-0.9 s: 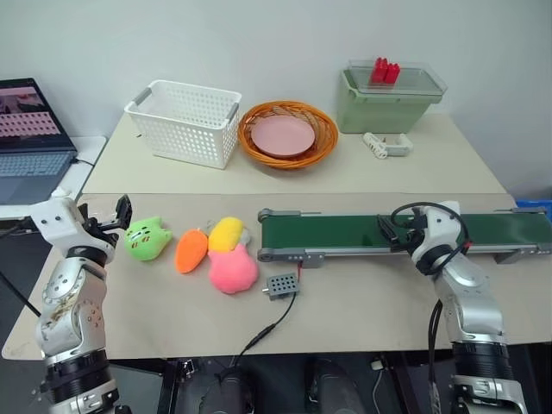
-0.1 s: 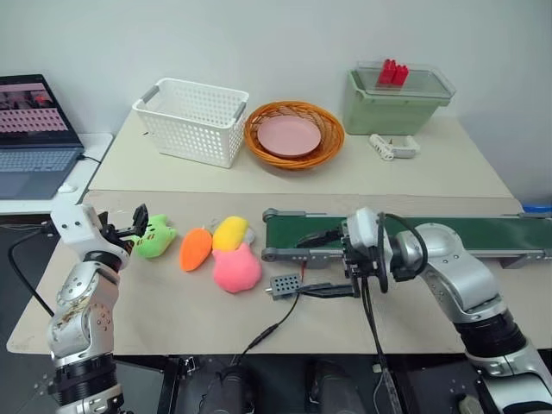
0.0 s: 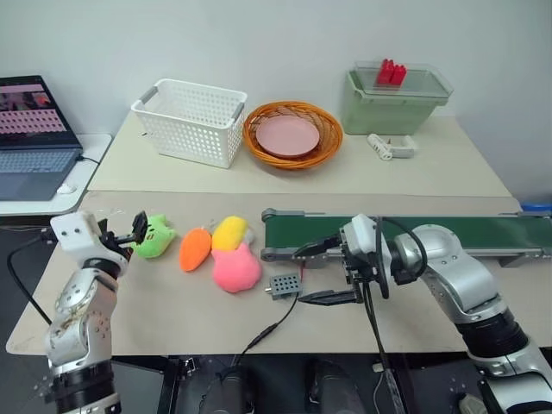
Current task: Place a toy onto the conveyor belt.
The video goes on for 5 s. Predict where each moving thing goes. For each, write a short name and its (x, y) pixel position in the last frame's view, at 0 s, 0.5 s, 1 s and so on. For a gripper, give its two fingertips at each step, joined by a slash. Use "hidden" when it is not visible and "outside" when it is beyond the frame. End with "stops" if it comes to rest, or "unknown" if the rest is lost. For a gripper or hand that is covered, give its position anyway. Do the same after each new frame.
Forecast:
green plush toy: (150, 237) (149, 237) (147, 237) (151, 226) (173, 176) (234, 148) (255, 177) (276, 206) (294, 223) (296, 214) (303, 212)
left gripper: (142, 212)/(104, 220) (151, 222)/(118, 224) (160, 231)/(131, 227) (167, 226)/(145, 220) (183, 180)/(165, 173) (238, 160)/(224, 148) (259, 191)/(249, 175) (281, 221)/(273, 202) (306, 239)/(294, 212) (307, 230)/(295, 197) (309, 221)/(297, 187)
right gripper: (298, 299)/(292, 254) (297, 295)/(294, 252) (296, 291)/(296, 249) (294, 287)/(298, 247) (294, 280)/(301, 242) (294, 273)/(301, 237) (305, 269)/(315, 234) (316, 264)/(329, 231) (323, 260)/(339, 229) stops

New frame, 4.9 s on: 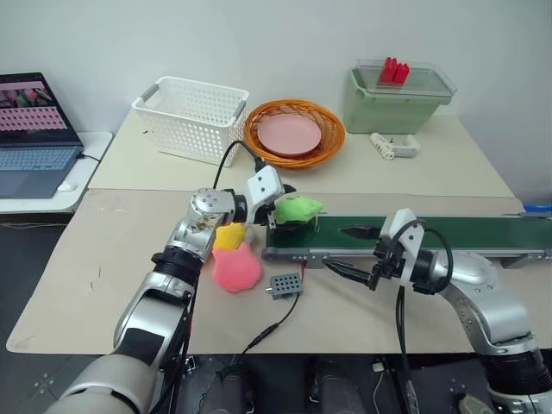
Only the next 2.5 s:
green plush toy: (297, 210) (326, 221) (363, 224) hidden hidden (487, 223)
left gripper: (307, 225)/(296, 190) (316, 205)/(300, 177) (273, 156)/(248, 135) (156, 172)/(122, 172) (97, 209)/(59, 222) (99, 217)/(59, 230)
right gripper: (322, 260)/(338, 229) (322, 259)/(338, 228) (322, 258)/(339, 227) (349, 235)/(354, 214) (366, 219)/(362, 206) (363, 217)/(360, 205)

